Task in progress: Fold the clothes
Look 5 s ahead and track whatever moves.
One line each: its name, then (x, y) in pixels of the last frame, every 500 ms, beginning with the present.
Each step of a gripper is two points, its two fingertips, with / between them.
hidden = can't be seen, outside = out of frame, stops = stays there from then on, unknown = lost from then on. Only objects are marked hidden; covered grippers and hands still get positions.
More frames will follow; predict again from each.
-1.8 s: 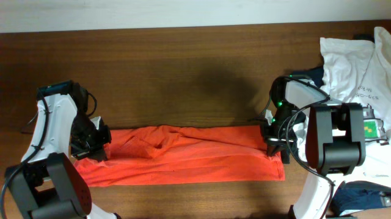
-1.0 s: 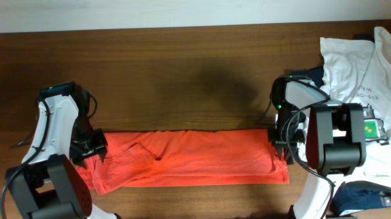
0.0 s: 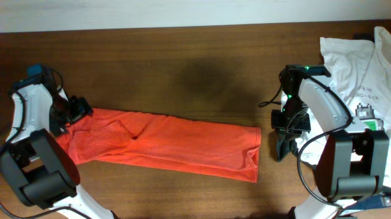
robot's left gripper: (70, 130)/(92, 115) (83, 136)/(83, 136) (79, 114)/(92, 108) (81, 120)/(104, 110) stops
robot's right gripper: (280, 140)/(285, 141) (280, 140)/(285, 141) (280, 140)/(285, 141) (246, 155)/(259, 158) (249, 161)/(260, 164) (283, 133)/(283, 133) (204, 143)/(206, 142) (178, 144)/(185, 141) (190, 137)/(205, 134) (180, 118)/(188, 116) (179, 139)/(192, 134)

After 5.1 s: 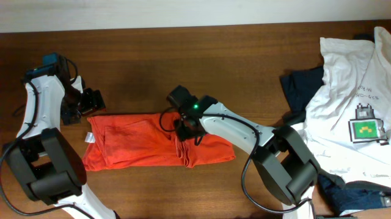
red T-shirt with white logo: (158, 140) (158, 140) (158, 140) (158, 139) (158, 138) (158, 137) (157, 135) (157, 132) (159, 132) (161, 132) (163, 133)
robot's left gripper: (82, 120)/(105, 110) (82, 120)/(105, 110) (82, 120)/(105, 110) (81, 121)/(106, 109) (82, 127)/(109, 115) (90, 145)/(113, 136) (105, 138)/(106, 138) (126, 112)/(127, 111) (165, 116)/(166, 116) (128, 95)/(149, 88) (129, 117)/(150, 110)
robot's right gripper: (180, 136)/(193, 132) (175, 134)/(186, 131) (180, 146)/(183, 145) (190, 147)/(200, 144) (228, 156)/(237, 155) (225, 140)/(238, 139) (224, 140)/(238, 139) (250, 125)/(265, 125) (250, 125)/(264, 125) (204, 129)/(216, 127) (169, 143)/(171, 142)

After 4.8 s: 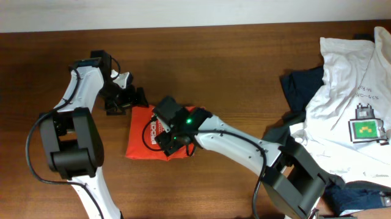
red T-shirt with white logo: (162, 132) (164, 136) (166, 141) (166, 141) (167, 141) (167, 141) (108, 108) (71, 100) (70, 100) (73, 102) (63, 102)
robot's left gripper: (127, 112)/(149, 105) (128, 118)/(150, 111) (119, 144)/(145, 137) (127, 109)/(146, 107) (132, 159)/(152, 152) (147, 119)/(166, 118) (109, 94)/(109, 94) (21, 74)/(50, 63) (94, 119)/(120, 112) (117, 116)/(144, 117) (79, 121)/(105, 112)
robot's right gripper: (161, 147)/(177, 136) (208, 143)/(218, 141) (195, 142)/(207, 137) (203, 137)/(206, 137) (194, 135)/(201, 133) (223, 107)/(237, 105) (228, 107)/(242, 104) (229, 109)/(243, 107) (230, 111)/(245, 109) (236, 103)/(260, 105) (239, 105)/(264, 107)

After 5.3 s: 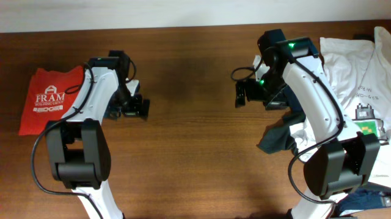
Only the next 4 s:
robot's left gripper: (118, 119)/(146, 119) (98, 129)/(133, 128) (88, 147)/(126, 147) (89, 148)/(126, 148) (89, 148)/(126, 148) (89, 148)/(127, 148) (100, 136)/(135, 138) (103, 138)/(137, 139) (103, 138)/(137, 139)
robot's right gripper: (236, 106)/(265, 109) (265, 109)/(300, 108) (274, 139)/(308, 139) (281, 139)/(314, 139) (270, 135)/(301, 131) stops

